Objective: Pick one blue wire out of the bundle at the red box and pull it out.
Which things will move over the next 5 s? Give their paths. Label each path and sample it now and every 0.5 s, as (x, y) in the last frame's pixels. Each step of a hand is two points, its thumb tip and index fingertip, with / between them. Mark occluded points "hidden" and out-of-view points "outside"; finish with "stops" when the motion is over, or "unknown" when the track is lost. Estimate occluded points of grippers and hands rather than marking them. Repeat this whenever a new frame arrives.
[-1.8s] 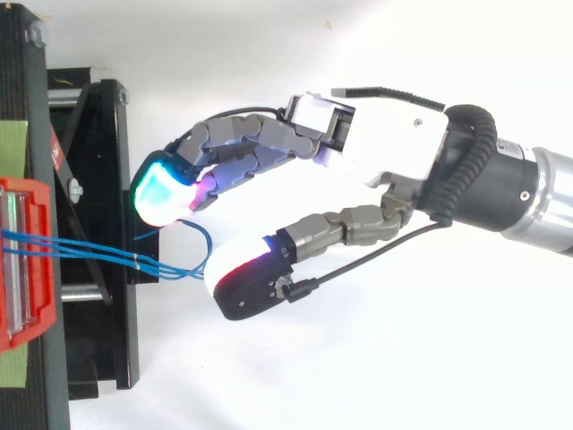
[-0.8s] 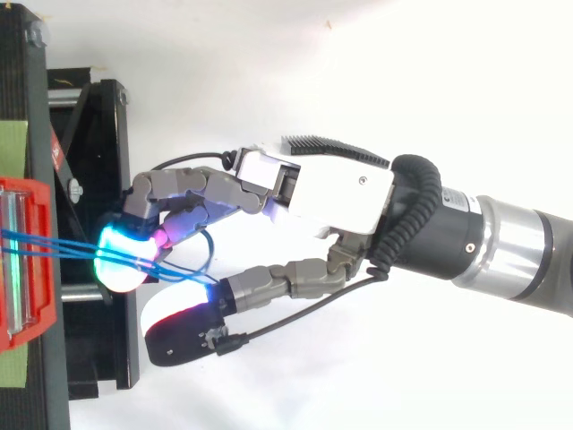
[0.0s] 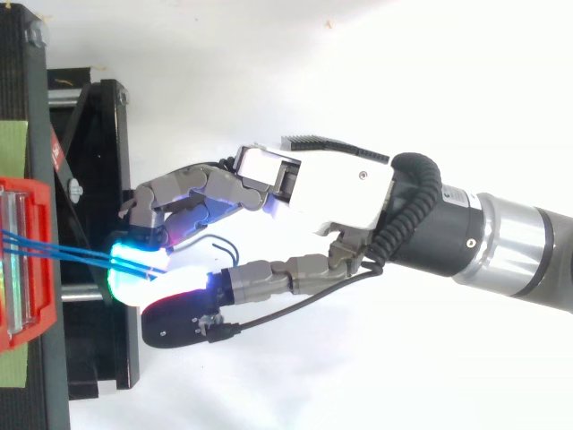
blue wire: (119, 261) (122, 262) (137, 267) (143, 268) (145, 267) (147, 265) (154, 264) (155, 263) (157, 261) (157, 260) (152, 259)
blue wire with looped end: (136, 256) (140, 255) (155, 262) (161, 265) (163, 264) (165, 262) (174, 257) (177, 254) (178, 253) (175, 255) (168, 258)
blue wire with bent end: (125, 264) (128, 265) (143, 269) (149, 270) (150, 270) (152, 269) (158, 268) stops
robot hand: (146, 307)/(133, 297) (148, 308)/(136, 301) (191, 328)/(173, 308) (189, 330)/(185, 309) (184, 324)/(185, 307) (182, 316)/(185, 304) (177, 308)/(187, 298) (177, 321)/(188, 301) (174, 312)/(187, 298) (170, 300)/(186, 293) (171, 303)/(183, 294)

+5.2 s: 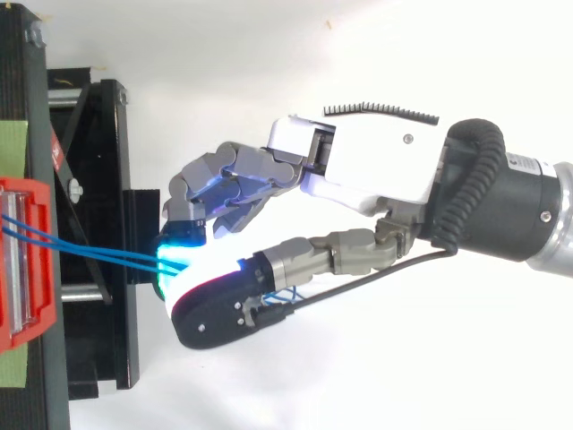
blue wire with looped end: (166, 260) (166, 257) (166, 255) (170, 248) (168, 247) (167, 251) (171, 245) stops
robot hand: (171, 304)/(182, 294) (170, 299)/(179, 290) (168, 293)/(177, 286) (167, 285)/(177, 281) (187, 317)/(180, 288) (168, 272)/(178, 282) (168, 294)/(178, 285) (171, 308)/(179, 285) (173, 314)/(179, 285) (176, 321)/(180, 284) (162, 295)/(177, 280)

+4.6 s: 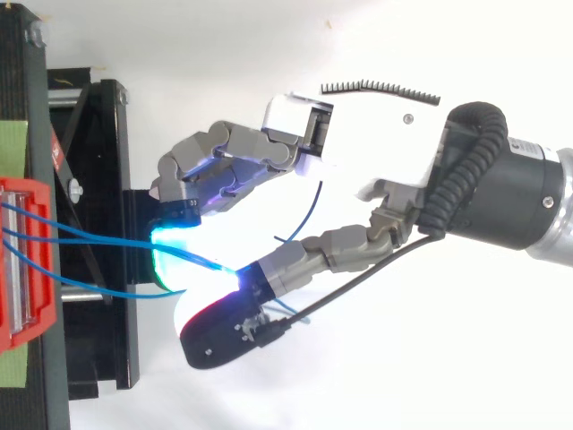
blue wire: (155, 254) (157, 252) (157, 254) (154, 251) (159, 242) (151, 247) (148, 244) (148, 236) (149, 235) (150, 240) (156, 240)
blue wire with looped end: (168, 242) (168, 245) (168, 242) (165, 236) (170, 225) (167, 229) (158, 229) (150, 227) (146, 226) (147, 231) (145, 231)
blue wire with bent end: (158, 276) (159, 267) (159, 276) (156, 269) (158, 255) (153, 260) (153, 259) (155, 258) (152, 267) (155, 271) (158, 278)
robot hand: (180, 328)/(181, 285) (165, 300)/(178, 281) (178, 323)/(179, 285) (185, 326)/(171, 280) (157, 268)/(167, 268) (169, 292)/(166, 272) (182, 301)/(165, 271) (180, 291)/(163, 266) (164, 286)/(166, 263) (173, 299)/(172, 270) (158, 254)/(169, 267)

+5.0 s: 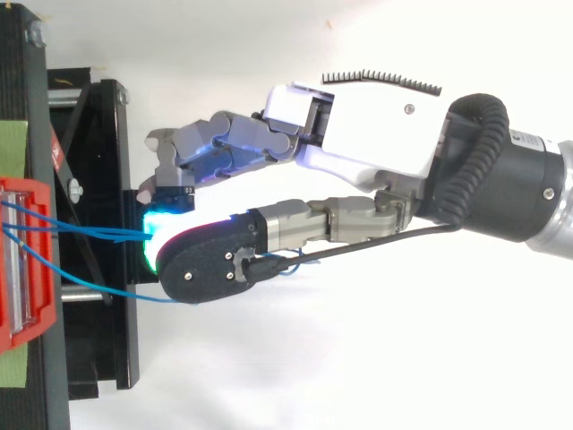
blue wire: (156, 240) (153, 241) (153, 244) (150, 244) (148, 240) (148, 236) (150, 236) (149, 238) (144, 239) (144, 241) (146, 244)
blue wire with looped end: (145, 231) (144, 229) (140, 235) (138, 235) (137, 232) (136, 231) (136, 230) (135, 231) (129, 231) stops
blue wire with bent end: (158, 278) (158, 267) (157, 276) (156, 277) (156, 270) (158, 266) (157, 270) (156, 271) (154, 271) (154, 270) (156, 266)
robot hand: (158, 254)/(169, 267) (162, 280)/(172, 270) (166, 294)/(170, 273) (179, 312)/(172, 270) (167, 291)/(169, 267) (157, 262)/(169, 262) (158, 266)/(169, 262) (167, 289)/(168, 263) (165, 277)/(154, 261) (158, 256)/(149, 261) (154, 249)/(156, 262)

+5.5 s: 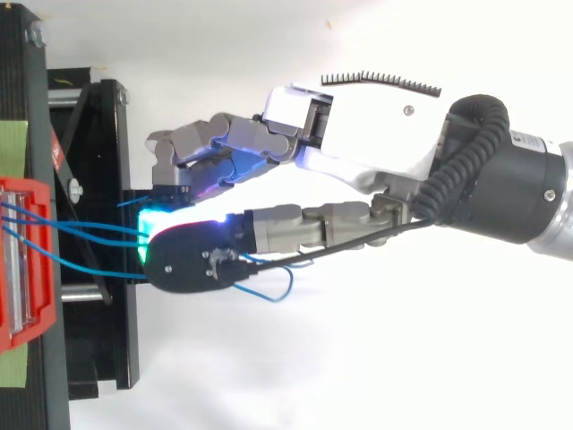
blue wire: (149, 247) (147, 251) (146, 254) (145, 258) (143, 257) (141, 256) (145, 256) (150, 258) (149, 260) (159, 267) (174, 277)
blue wire with looped end: (129, 231) (128, 237) (127, 243) (125, 249) (125, 254) (124, 259) (125, 258) (126, 257) (126, 257) (126, 255) (124, 253)
blue wire with bent end: (158, 263) (155, 265) (152, 266) (149, 268) (146, 273) (143, 278) (141, 278) (141, 277) (141, 278) (131, 279) (113, 279)
robot hand: (151, 242)/(163, 263) (157, 258)/(163, 267) (162, 274)/(162, 271) (167, 289)/(162, 275) (165, 282)/(161, 274) (162, 275)/(161, 272) (161, 275)/(166, 275) (167, 288)/(175, 282) (171, 295)/(177, 285) (184, 305)/(194, 294) (207, 322)/(221, 308)

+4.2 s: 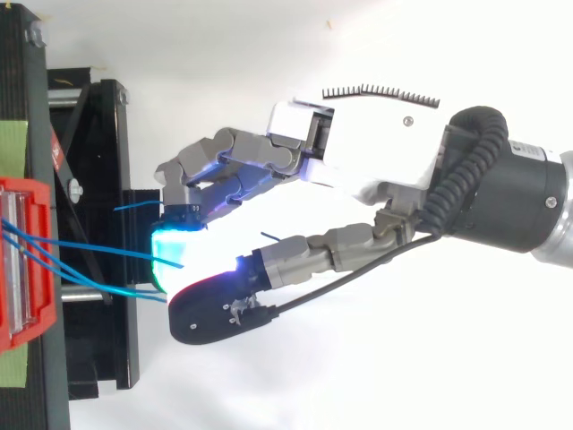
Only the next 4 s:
blue wire: (149, 261) (165, 271) (175, 276) (177, 276) (184, 271) (198, 256) (202, 248) stops
blue wire with looped end: (126, 256) (125, 254) (123, 251) (123, 251) (124, 252) (127, 245) (128, 239) stops
blue wire with bent end: (141, 279) (124, 279) (115, 276) (116, 275) (115, 271) (116, 264) (117, 260) stops
robot hand: (171, 296)/(177, 286) (193, 312)/(205, 300) (206, 315)/(223, 308) (208, 311)/(226, 307) (227, 305)/(244, 301) (267, 284)/(281, 284) (282, 275)/(295, 275) stops

